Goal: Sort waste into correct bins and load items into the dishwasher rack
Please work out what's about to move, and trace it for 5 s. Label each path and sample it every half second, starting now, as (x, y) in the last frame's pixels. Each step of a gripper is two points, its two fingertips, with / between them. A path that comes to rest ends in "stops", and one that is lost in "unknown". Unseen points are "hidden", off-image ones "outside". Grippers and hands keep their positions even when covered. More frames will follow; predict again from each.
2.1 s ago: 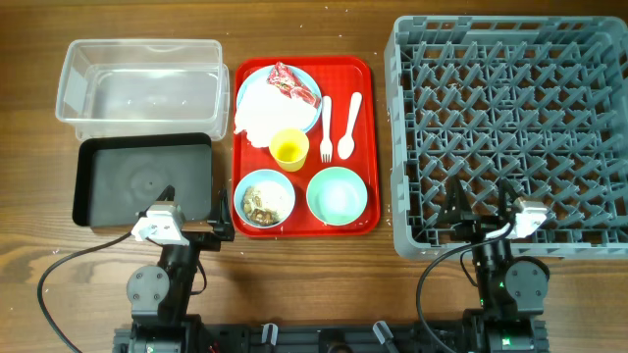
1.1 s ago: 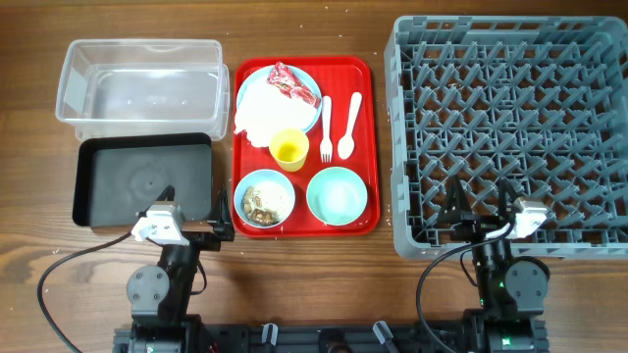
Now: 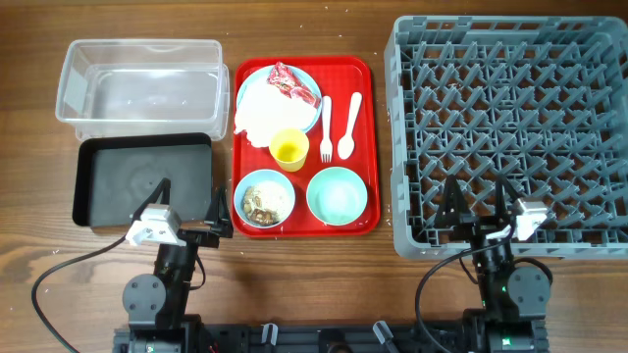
crumpled white napkin: (272, 114) (272, 114) (272, 114) (272, 114) (273, 116) (221, 107) (168, 97) stops
red wrapper: (292, 84) (292, 84) (292, 84) (293, 85) (295, 87) (292, 95) (289, 102) (287, 102) (285, 103) (283, 105) (279, 110)
robot's left gripper: (163, 179)/(216, 183) (153, 115)/(213, 119) (202, 18)/(258, 14) (250, 89)/(291, 76) (270, 115)/(271, 115) (176, 29)/(176, 29) (148, 56)/(188, 38) (277, 91)/(315, 89) (282, 103)/(282, 103) (206, 66)/(206, 66) (275, 90)/(312, 102)
robot's right gripper: (451, 177)/(497, 175) (456, 140)/(516, 126) (436, 78)/(490, 72) (431, 86)/(482, 83) (427, 89)/(476, 89) (427, 89)/(476, 89) (427, 88)/(476, 88) (427, 90)/(476, 91) stops

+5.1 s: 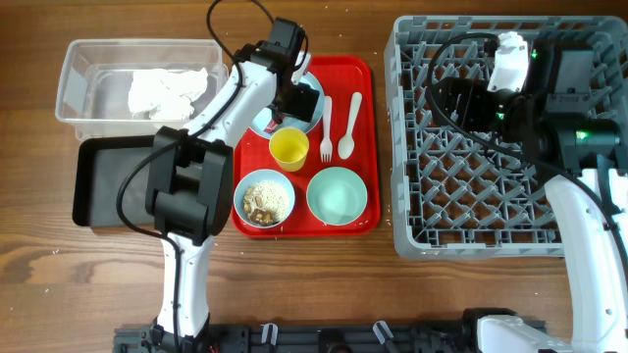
red wrapper: (279, 111) hidden hidden hidden hidden (205, 96) stops
yellow cup: (289, 149) (289, 149) (294, 142) (300, 136) (309, 118) (339, 84) (400, 154) (447, 210) (442, 208) (437, 205) (435, 204)
light blue bowl: (264, 198) (264, 198) (264, 198) (264, 198) (264, 198) (264, 198) (264, 198) (263, 198) (260, 196) (256, 195) (210, 178)
rice and food scraps: (265, 203) (265, 203) (265, 203) (265, 203) (265, 203) (265, 203) (265, 203) (264, 203) (261, 200) (257, 198) (205, 194)
robot's left gripper: (273, 96)/(309, 109) (286, 105)/(286, 105) (175, 75)/(199, 67) (266, 126)/(293, 127) (298, 104)/(298, 104) (333, 84)/(333, 84) (313, 90)/(325, 84) (271, 104)/(292, 101) (286, 149)/(309, 150) (292, 182)/(292, 182) (217, 127)/(217, 127)
robot's right gripper: (427, 92)/(475, 94) (427, 93)/(475, 94) (427, 93)/(475, 95) (427, 92)/(475, 94) (404, 84)/(446, 87) (345, 88)/(357, 67) (383, 114)/(404, 117) (437, 193)/(466, 205) (415, 122)/(466, 137) (414, 120)/(466, 132) (414, 117)/(466, 129)

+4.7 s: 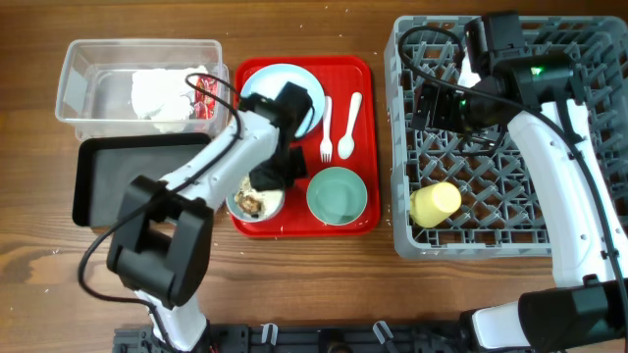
light blue bowl: (255, 194) (181, 168) (166, 135) (175, 137) (263, 163) (280, 168) (277, 163) (388, 72) (461, 13) (438, 34) (422, 48)
rice and food scraps: (256, 197) (171, 191) (163, 186) stops
robot's left gripper: (284, 186)/(284, 186) (174, 142)/(174, 142) (146, 119)/(146, 119) (158, 113)/(158, 113) (294, 172)/(309, 173) (244, 128)/(270, 122) (147, 119)/(187, 92) stops
robot's right gripper: (414, 119)/(466, 131) (413, 116)/(465, 128) (413, 117)/(466, 128) (413, 113)/(465, 123) (407, 99)/(458, 110) (314, 107)/(357, 106) (304, 159)/(305, 159) (464, 26)/(465, 26) outside (453, 11)/(454, 11) (381, 37)/(410, 11)

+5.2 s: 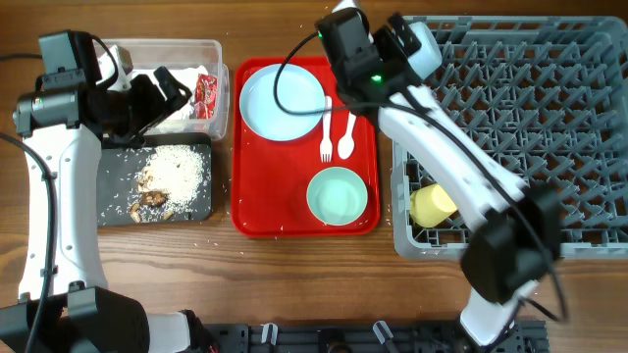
mint green bowl: (337, 196) (355, 153) (395, 82) (463, 85) (450, 101) (437, 118) (426, 132) stops
light blue plate: (282, 102) (282, 102) (282, 102) (281, 102) (280, 103) (279, 104) (281, 105) hidden hidden (482, 73) (482, 72)
robot's right gripper: (358, 64)/(399, 32) (343, 202)/(365, 193) (464, 75)/(464, 75) (477, 78)/(477, 78) (390, 117)/(428, 93) (308, 107)/(332, 111) (312, 127)/(313, 128) (570, 26)/(570, 26) (497, 54)/(535, 44) (377, 37)/(419, 36) (325, 98)/(355, 100)

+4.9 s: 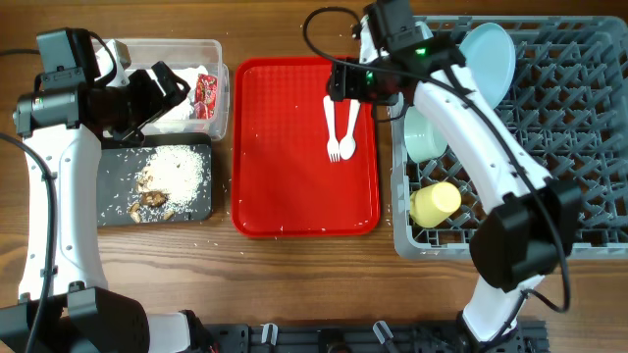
white plastic fork: (332, 129) (332, 129) hidden (455, 114) stops
white plastic spoon: (350, 126) (352, 129) (352, 129) (352, 129) (352, 129) (349, 122) (357, 103) (446, 70) (454, 126) (458, 159) (458, 159)
robot's right gripper: (327, 90)/(360, 93) (326, 135)/(342, 136) (334, 128)/(335, 128) (461, 124)/(477, 124) (339, 139)/(362, 142) (343, 149)/(352, 151) (344, 140)/(345, 140) (487, 139)/(488, 139) (444, 84)/(502, 98) (484, 82)/(550, 85) (441, 183)/(490, 179)

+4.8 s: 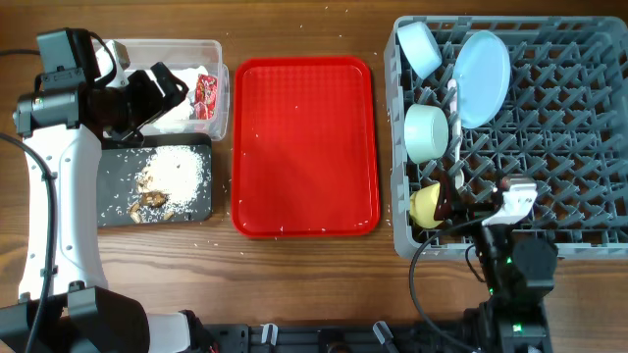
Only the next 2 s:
robot's left gripper: (143, 113)/(184, 86) (143, 113)/(184, 86) (144, 94)/(188, 72) (176, 175)/(225, 181) (172, 184)/(223, 191)

